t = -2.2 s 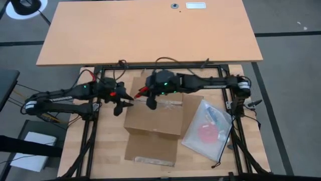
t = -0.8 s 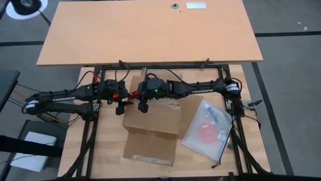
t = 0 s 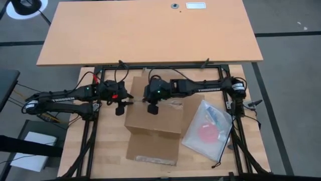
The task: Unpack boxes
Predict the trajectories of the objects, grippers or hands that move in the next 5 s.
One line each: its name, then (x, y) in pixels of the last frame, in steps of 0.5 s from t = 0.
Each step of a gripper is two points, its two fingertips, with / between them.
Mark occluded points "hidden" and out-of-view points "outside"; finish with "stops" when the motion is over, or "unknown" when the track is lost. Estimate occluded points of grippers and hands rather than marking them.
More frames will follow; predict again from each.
red box cutter: hidden (167, 84) hidden (191, 84) hidden hidden hidden hidden hidden hidden hidden
robot's left gripper: (133, 99)/(133, 104) (135, 90)/(136, 95) (132, 80)/(134, 84) (132, 85)/(135, 89) (131, 95)/(132, 100) (128, 100)/(129, 105) (131, 97)/(133, 101) (132, 101)/(133, 105) (133, 103)/(134, 107) (134, 102)/(135, 106) (140, 92)/(141, 98)
robot's right gripper: (143, 99)/(144, 97) (162, 84)/(163, 82) (206, 69)/(208, 67) (201, 85)/(203, 81) (187, 99)/(190, 97) (180, 103)/(183, 102) (184, 102)/(187, 100) (189, 105)/(194, 104) (181, 104)/(185, 104) (171, 93)/(174, 93) (171, 80)/(172, 79)

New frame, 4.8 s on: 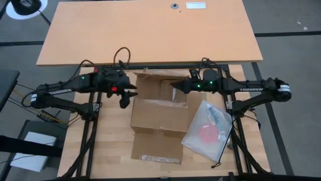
brown cardboard box: (161, 116) (163, 116) (165, 118) (164, 122) (162, 124) (163, 120) (168, 108) (170, 101) stops
translucent zip pouch with items: (209, 131) (210, 131) (212, 133) (213, 135) (213, 136) (213, 136) (212, 134) stops
robot's left gripper: (137, 89)/(138, 95) (148, 98)/(149, 102) (150, 112)/(149, 114) (152, 137)/(152, 137) (152, 144)/(152, 145) (153, 131)/(153, 131) (167, 153)/(167, 154) (165, 148)/(166, 149) (155, 136)/(154, 142) (137, 88)/(139, 94) (145, 97)/(147, 102)
robot's right gripper: (170, 84)/(172, 84) (171, 81)/(172, 80) (171, 84)/(173, 82) (171, 88)/(172, 83) (172, 86)/(174, 80) (176, 102)/(176, 95) (177, 100)/(177, 93) (178, 104)/(177, 97) (176, 103)/(179, 96) (166, 100)/(170, 98) (161, 99)/(166, 96)

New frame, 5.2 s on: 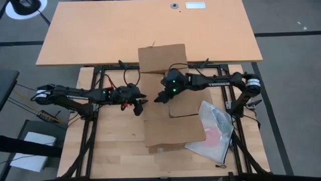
brown cardboard box: (171, 100) (171, 100) (171, 100) (172, 103) (167, 103) (166, 103) (166, 103) (165, 103) (160, 104) stops
translucent zip pouch with items: (212, 133) (212, 133) (212, 133) (212, 136) (212, 136) (212, 136) (212, 136) (212, 137) (211, 138) stops
robot's left gripper: (147, 97)/(148, 101) (137, 96)/(139, 101) (141, 101)/(143, 105) (130, 100)/(132, 104) (120, 73)/(122, 77) (135, 84)/(138, 88) (159, 91)/(161, 96) (166, 102)/(168, 106) (191, 93)/(193, 98) (193, 98)/(195, 102) (165, 91)/(168, 95)
robot's right gripper: (155, 102)/(159, 99) (167, 95)/(173, 91) (167, 102)/(170, 94) (151, 96)/(152, 86) (129, 99)/(131, 90) (139, 101)/(140, 91) (184, 87)/(186, 77) (199, 96)/(203, 88) (193, 106)/(196, 99) (190, 108)/(193, 102) (188, 105)/(190, 98)

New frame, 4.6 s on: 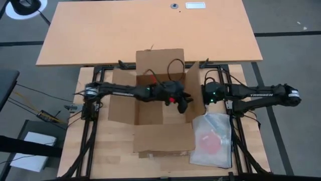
brown cardboard box: (159, 104) (157, 104) (157, 104) (157, 104) (159, 104) (163, 105) (161, 105) (163, 104) (162, 109) (156, 122) (154, 128)
robot's left gripper: (191, 96)/(193, 100) (158, 94)/(161, 98) (134, 98)/(139, 101) (137, 91)/(142, 94) (132, 93)/(139, 96) (133, 100)/(140, 105) (139, 104)/(140, 105) (144, 104)/(144, 104) (147, 120)/(147, 120) (133, 135)/(135, 136) (124, 112)/(126, 115)
robot's right gripper: (190, 106)/(193, 100) (188, 105)/(190, 98) (188, 105)/(190, 98) (188, 106)/(190, 99) (188, 106)/(190, 100) (189, 106)/(191, 100) (188, 106)/(189, 100) (180, 88)/(181, 82) (160, 91)/(162, 86) (154, 110)/(155, 106) (156, 116)/(156, 111)

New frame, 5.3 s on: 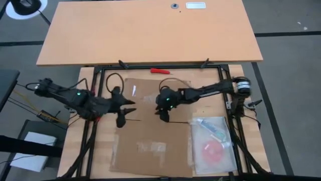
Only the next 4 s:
robot's left gripper: (135, 103)/(136, 109) (131, 97)/(131, 98) (127, 97)/(127, 98) (131, 99)/(131, 100) (130, 106)/(130, 106) (126, 106)/(126, 107) stops
robot's right gripper: (155, 115)/(155, 111) (176, 90)/(176, 90) (194, 94)/(194, 93) (199, 100)/(198, 99) (198, 106)/(197, 105) stops

